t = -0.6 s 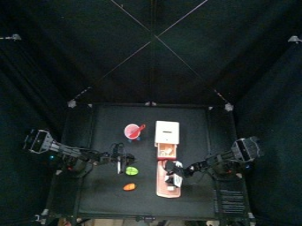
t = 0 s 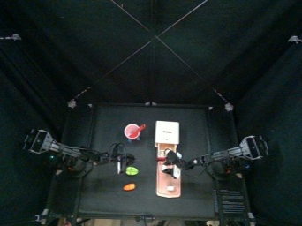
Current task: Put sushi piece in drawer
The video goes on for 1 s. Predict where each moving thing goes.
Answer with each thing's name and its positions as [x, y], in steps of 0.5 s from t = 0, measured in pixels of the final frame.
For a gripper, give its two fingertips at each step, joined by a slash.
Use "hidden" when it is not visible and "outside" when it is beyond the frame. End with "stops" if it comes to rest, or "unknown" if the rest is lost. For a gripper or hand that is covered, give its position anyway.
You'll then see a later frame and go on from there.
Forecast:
white sushi piece: [165, 168] [171, 150] [171, 150]
robot's right gripper: [163, 173]/[164, 166] [168, 154]/[172, 147] [171, 153]/[174, 146]

